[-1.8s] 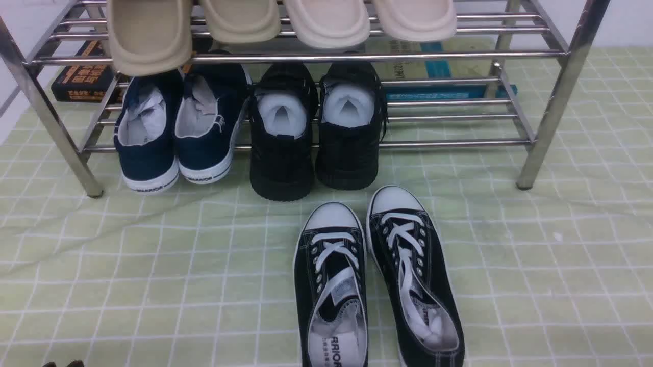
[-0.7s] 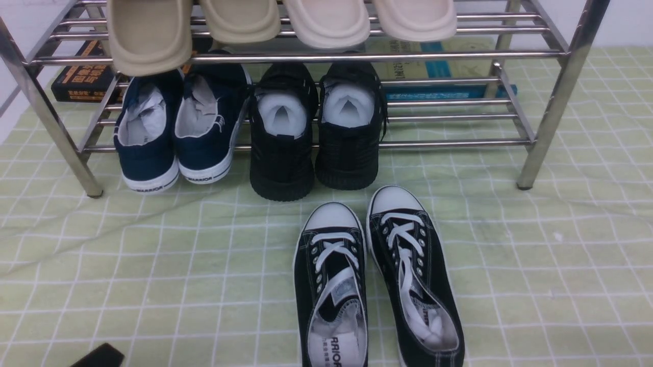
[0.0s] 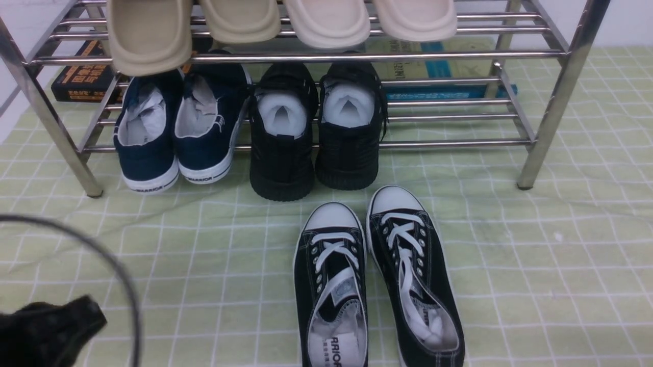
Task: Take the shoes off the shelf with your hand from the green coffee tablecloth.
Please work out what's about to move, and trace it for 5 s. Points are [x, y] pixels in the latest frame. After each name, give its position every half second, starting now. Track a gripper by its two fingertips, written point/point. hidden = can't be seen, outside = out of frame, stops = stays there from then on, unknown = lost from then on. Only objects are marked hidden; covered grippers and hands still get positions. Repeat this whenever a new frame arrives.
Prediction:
navy slip-on shoe: [149, 131] [149, 131] [149, 131] [149, 131] [148, 132] [91, 171] [90, 271] [124, 293] [133, 295] stops
robot's left gripper: [86, 309]/[86, 309] [102, 203]/[103, 203] [90, 134]/[116, 127] [113, 134]/[147, 131] [125, 134]/[129, 134] [59, 140]/[64, 140] [28, 250]/[34, 249] [81, 291]/[86, 290] [81, 326]/[92, 322] [49, 182]/[90, 166] [127, 131]/[159, 118]

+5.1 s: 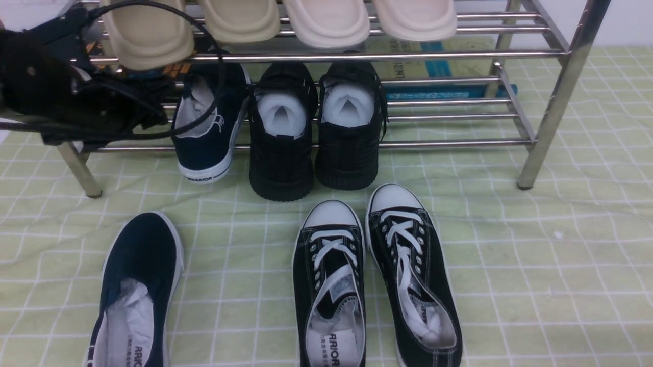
navy slip-on shoe: [210, 119] [210, 119] [215, 119] [209, 150] [203, 181] [203, 228] [213, 274] [220, 281] stops
robot's left gripper: [133, 128]/[163, 115] [155, 135]/[183, 123] [192, 129]/[221, 125] [200, 138]/[212, 138] [180, 160]/[182, 160] [170, 233]/[173, 232] [185, 288]/[189, 286] [172, 295]/[206, 283] [44, 262]/[47, 263] [57, 318]/[57, 318] [75, 357]/[76, 357]

